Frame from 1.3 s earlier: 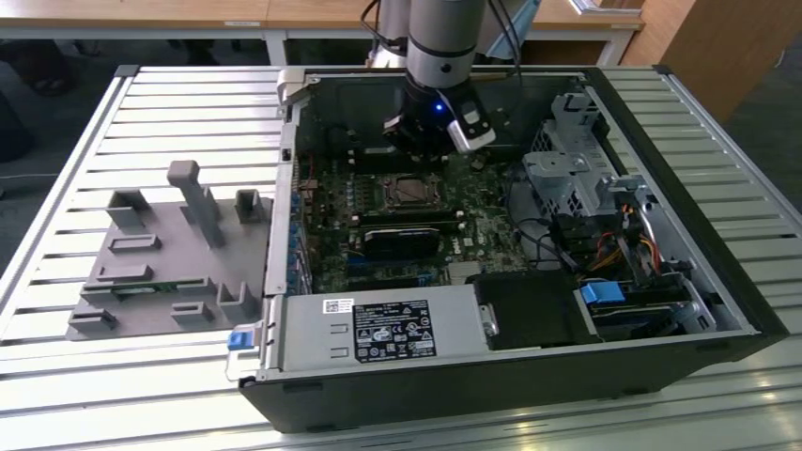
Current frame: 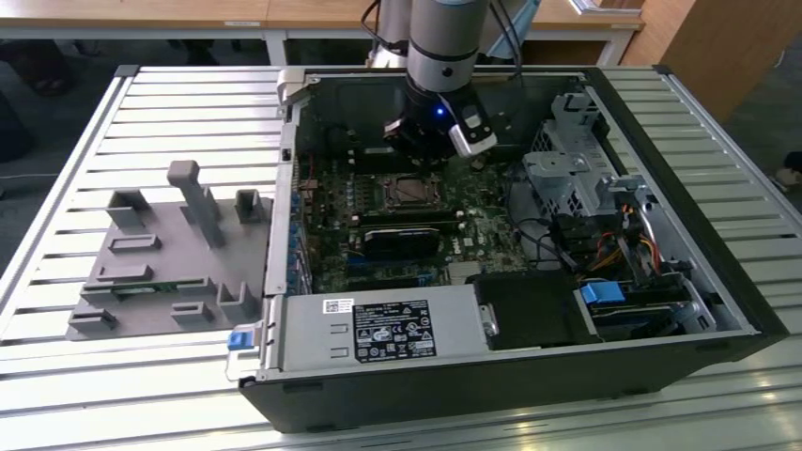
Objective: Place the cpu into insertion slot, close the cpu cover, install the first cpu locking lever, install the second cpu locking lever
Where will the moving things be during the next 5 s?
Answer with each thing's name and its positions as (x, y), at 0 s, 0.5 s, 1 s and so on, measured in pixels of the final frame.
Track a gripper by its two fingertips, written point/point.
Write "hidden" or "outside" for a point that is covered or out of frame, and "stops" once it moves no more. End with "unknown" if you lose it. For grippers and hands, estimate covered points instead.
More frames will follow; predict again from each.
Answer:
gripper: (424, 175)/(423, 175) (424, 178)/(424, 178) (425, 173)/(425, 173) (426, 167)/(426, 167) (427, 171)/(427, 171) (428, 175)/(428, 175) (429, 174)/(429, 174) (430, 180)/(430, 180) (431, 187)/(431, 187) stops

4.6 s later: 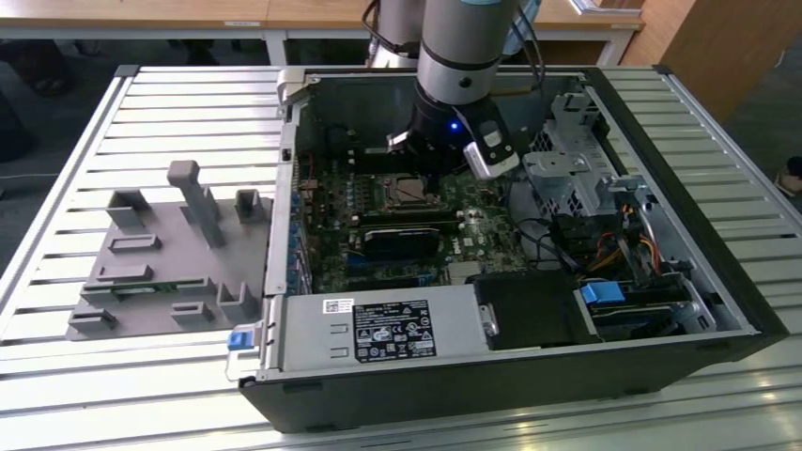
gripper: (430, 191)/(430, 191) (430, 193)/(430, 193) (427, 196)/(427, 196) (420, 198)/(420, 198) (414, 199)/(414, 199) (410, 202)/(410, 202) (407, 203)/(407, 203) (405, 203)/(405, 203) stops

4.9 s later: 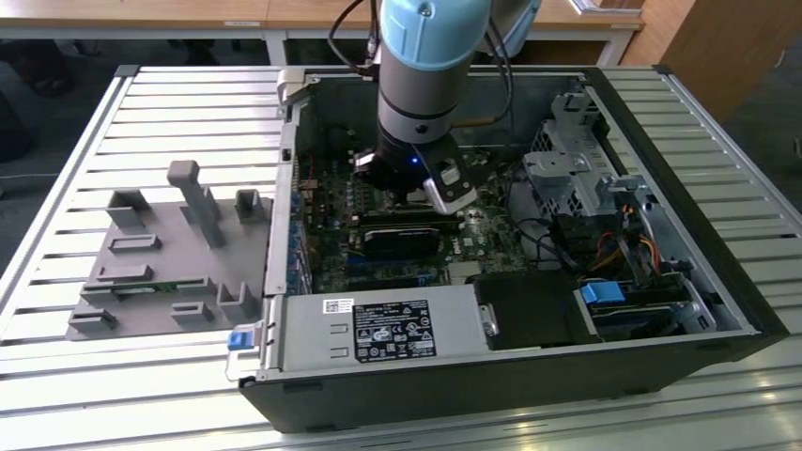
gripper: (400, 200)/(400, 200) (400, 200)/(399, 200) (400, 199)/(400, 199) (401, 193)/(401, 193) (408, 190)/(407, 190) (415, 189)/(415, 189) (416, 194)/(416, 194) (413, 196)/(413, 196) (406, 198)/(405, 198) stops

